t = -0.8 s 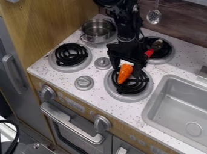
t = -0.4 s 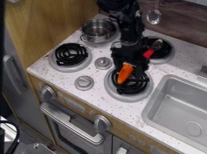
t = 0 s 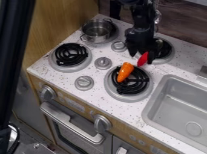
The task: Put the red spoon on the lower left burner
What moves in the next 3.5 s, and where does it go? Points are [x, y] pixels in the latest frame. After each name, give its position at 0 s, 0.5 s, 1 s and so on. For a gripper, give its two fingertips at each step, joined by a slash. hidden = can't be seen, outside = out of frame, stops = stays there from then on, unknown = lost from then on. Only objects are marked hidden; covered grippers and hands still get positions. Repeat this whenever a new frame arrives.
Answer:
red-handled spoon: [150, 53] [150, 53] [151, 53] [149, 50] [135, 34] [105, 33] [81, 44] [74, 47]
black robot gripper: [132, 56]/[150, 63] [136, 57]/[152, 64] [138, 62]/[152, 67] [138, 64]/[146, 67] [123, 49]/[132, 53] [93, 47]/[103, 50] [70, 59]/[79, 62] [62, 62]/[73, 64]

